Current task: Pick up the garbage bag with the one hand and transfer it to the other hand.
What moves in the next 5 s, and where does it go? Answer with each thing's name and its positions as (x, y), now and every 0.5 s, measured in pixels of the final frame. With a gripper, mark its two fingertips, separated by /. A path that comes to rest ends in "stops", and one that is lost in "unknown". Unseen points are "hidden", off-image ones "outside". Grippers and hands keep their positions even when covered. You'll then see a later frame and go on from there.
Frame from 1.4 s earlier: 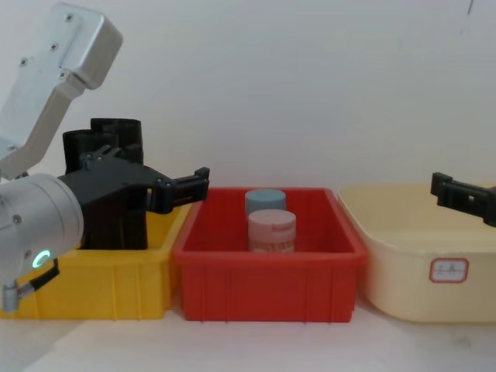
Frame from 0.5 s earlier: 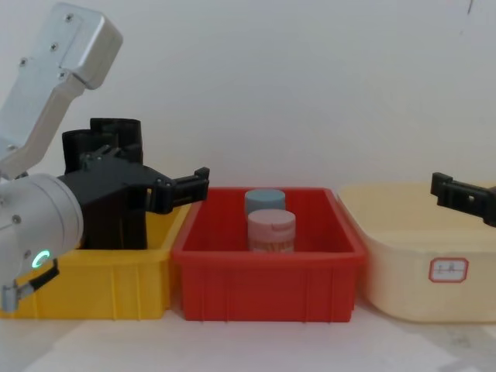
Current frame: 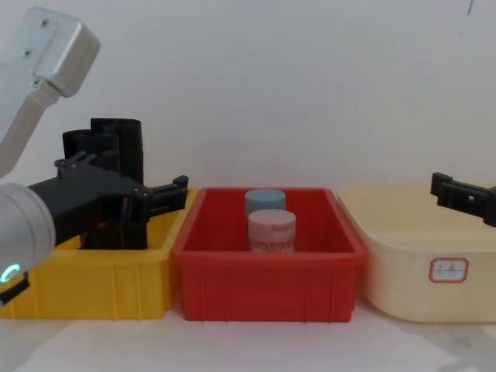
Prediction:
black garbage bag roll: (95, 206) (95, 206) (95, 206) (95, 206) (95, 206) (97, 201) (100, 187) (103, 173) (155, 130) (221, 101) (290, 88)
left gripper: (183, 192)/(93, 168) (157, 192)/(71, 171) (131, 192)/(49, 173) (110, 188)/(31, 173) (121, 183)/(46, 169) (127, 172)/(60, 161) (127, 155)/(71, 145) (127, 137)/(82, 130) (181, 92)/(133, 85) (249, 60)/(199, 54) (318, 39)/(267, 38)

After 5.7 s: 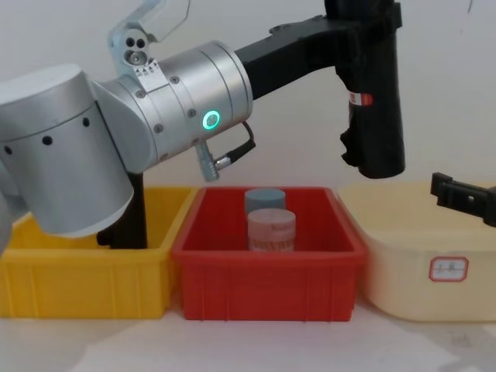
black garbage bag roll: (370, 80) (355, 81) (339, 82) (331, 82) (330, 83) (329, 83) (329, 83) (330, 83) (335, 82) (341, 85) (356, 75)
left gripper: (396, 18)/(346, 26) (379, 20)/(329, 29) (361, 23)/(312, 32) (353, 25)/(304, 34) (351, 25)/(303, 35) (351, 26)/(302, 35) (351, 26)/(302, 35) (351, 26)/(302, 35) (352, 26)/(302, 35) (354, 24)/(301, 34) (363, 23)/(295, 32)
right gripper: (437, 188)/(494, 170) (424, 180)/(489, 162) (411, 172)/(481, 155) (384, 164)/(456, 141) (348, 157)/(420, 124) (325, 152)/(395, 116) (314, 149)/(379, 117) (313, 148)/(372, 122) (323, 145)/(368, 127) (330, 149)/(372, 131) (343, 141)/(385, 123)

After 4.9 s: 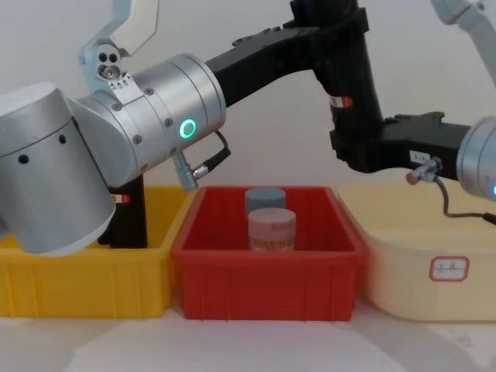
black garbage bag roll: (347, 80) (391, 56) (467, 66) (491, 191) (432, 241) (425, 243) stops
left gripper: (363, 23)/(295, 33) (366, 23)/(294, 32) (366, 23)/(294, 32) (366, 23)/(294, 32) (352, 22)/(280, 30) (301, 22)/(229, 26) (226, 22)/(155, 22) (180, 19)/(106, 18) (166, 18)/(91, 17) (162, 17)/(86, 16) (160, 17)/(84, 16)
right gripper: (336, 145)/(377, 126) (375, 123)/(417, 109) (449, 134)/(490, 119) (482, 224)/(494, 205) (466, 151)/(494, 143) (424, 122)/(484, 112) (359, 146)/(426, 127) (312, 175)/(376, 153) (281, 189)/(343, 168) (255, 210)/(314, 187) (251, 225)/(307, 202)

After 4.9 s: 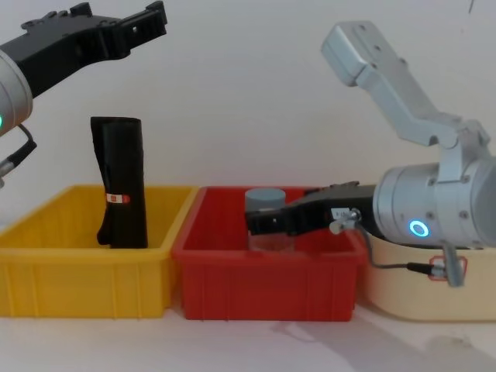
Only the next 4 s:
jar with pink lid: (272, 248) (276, 246) (285, 243) (305, 188) (379, 147) (451, 147) (494, 225) (494, 236) (494, 236)
right gripper: (250, 224)/(308, 200) (253, 229)/(302, 211) (262, 226)/(304, 212) (283, 164)/(324, 153) (357, 124)/(401, 115) (428, 122)/(467, 114) (473, 167)/(494, 159) (470, 173)/(494, 164) (446, 153)/(494, 144)

